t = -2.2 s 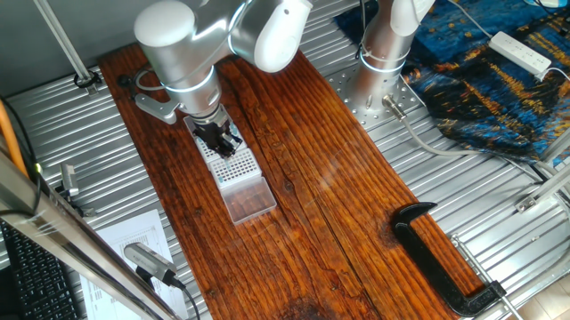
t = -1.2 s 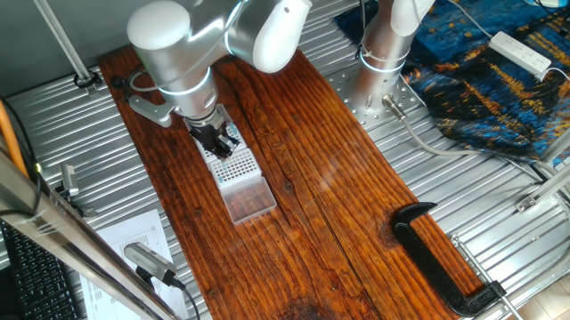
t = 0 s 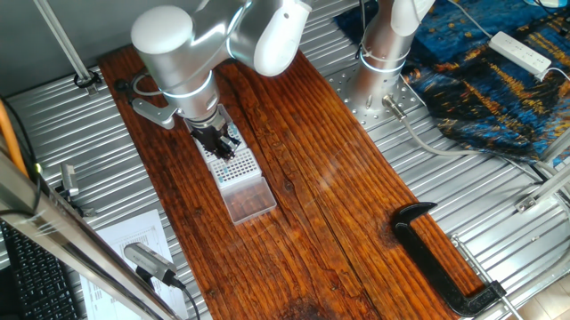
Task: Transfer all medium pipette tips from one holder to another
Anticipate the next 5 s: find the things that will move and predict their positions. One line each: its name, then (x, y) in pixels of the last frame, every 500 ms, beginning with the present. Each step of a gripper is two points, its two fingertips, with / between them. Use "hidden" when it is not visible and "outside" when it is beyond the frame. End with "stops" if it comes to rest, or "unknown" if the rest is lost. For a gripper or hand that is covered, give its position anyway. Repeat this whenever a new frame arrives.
gripper: (226, 160)/(222, 158) (226, 160)/(222, 158) (226, 160)/(222, 158) (226, 160)/(222, 158) (226, 160)/(222, 158) (210, 143)/(209, 142) (206, 128)/(199, 126) (207, 133)/(202, 129) (199, 137)/(193, 133) stops

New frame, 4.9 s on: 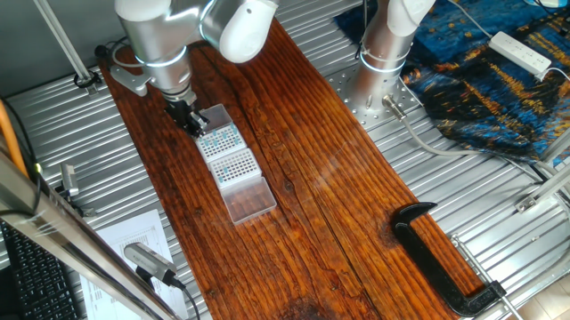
blue pipette tip: (203, 142) (203, 142) (203, 142) (203, 142) (203, 142) (202, 138) (203, 138) (204, 139) (219, 143) (235, 148) (241, 150)
gripper: (195, 139)/(193, 137) (200, 139)/(194, 135) (201, 140)/(196, 137) (201, 140)/(197, 137) (199, 138)/(198, 138) (197, 133)/(196, 132) (192, 124)/(191, 124) (196, 129)/(195, 128) (215, 141)/(214, 140) (231, 145)/(230, 144) (236, 146)/(235, 145)

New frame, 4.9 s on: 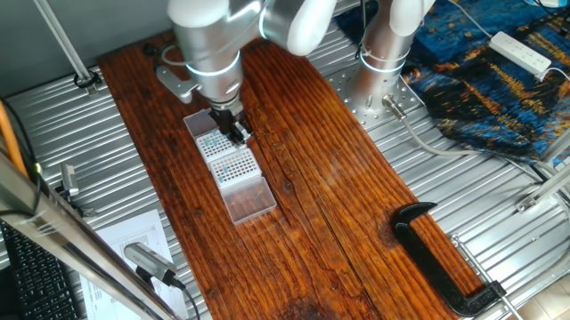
gripper: (237, 146)/(235, 145) (239, 143)/(237, 142) (239, 143)/(237, 142) (239, 143)/(237, 142) (239, 143)/(238, 142) (239, 143)/(238, 142) (239, 143)/(238, 142) (239, 143)/(238, 142) (241, 145)/(236, 140) (235, 138)/(230, 134) (214, 132)/(209, 128)

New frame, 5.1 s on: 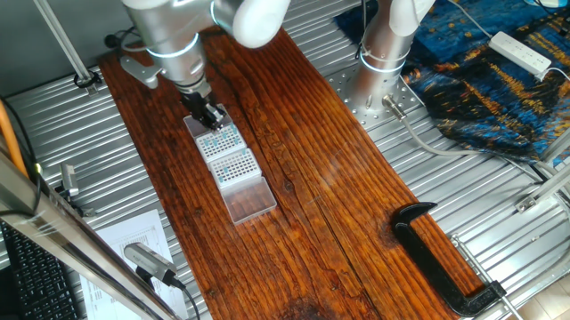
gripper: (214, 132)/(209, 128) (214, 128)/(209, 124) (210, 130)/(204, 126) (205, 138)/(200, 134) (203, 143)/(198, 139) (203, 146)/(198, 142) (201, 142)/(200, 141) stops

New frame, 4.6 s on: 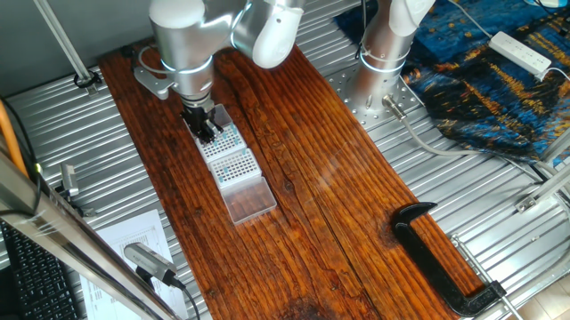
blue pipette tip: (211, 147) (210, 143) (212, 141) (217, 141) (223, 141) (232, 152) (235, 154) stops
gripper: (206, 145)/(204, 144) (204, 142)/(203, 140) (203, 135)/(202, 134) (205, 130)/(204, 129) (217, 138)/(216, 137) (227, 147)/(226, 146) stops

